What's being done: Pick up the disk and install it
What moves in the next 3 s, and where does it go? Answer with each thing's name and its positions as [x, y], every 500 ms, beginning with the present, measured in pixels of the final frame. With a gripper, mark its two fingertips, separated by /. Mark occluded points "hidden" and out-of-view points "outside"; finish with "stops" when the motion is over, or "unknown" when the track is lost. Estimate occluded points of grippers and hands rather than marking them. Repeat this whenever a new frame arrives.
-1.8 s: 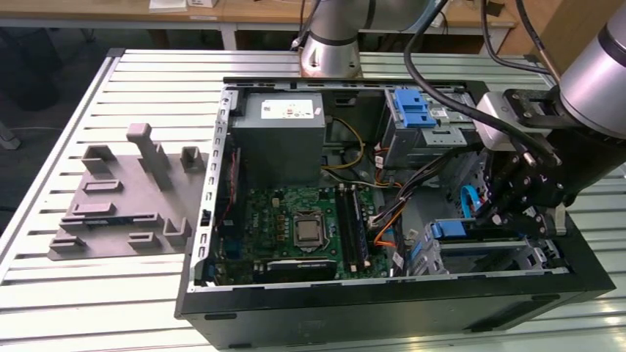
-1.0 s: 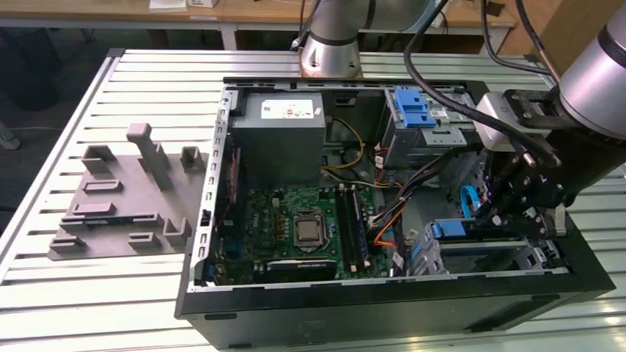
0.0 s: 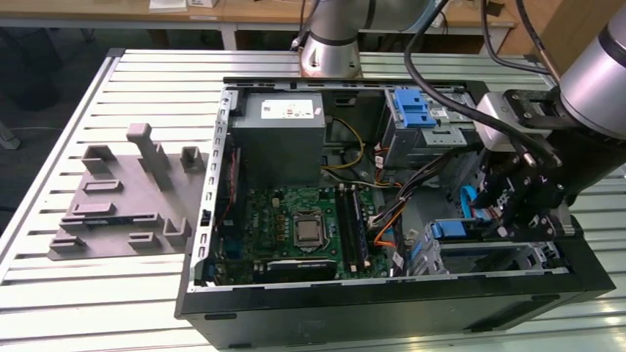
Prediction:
gripper: [480, 206]/[492, 234] [482, 204]/[493, 232] [485, 201]/[496, 229] [488, 200]/[497, 222] [491, 206]/[495, 215] stops

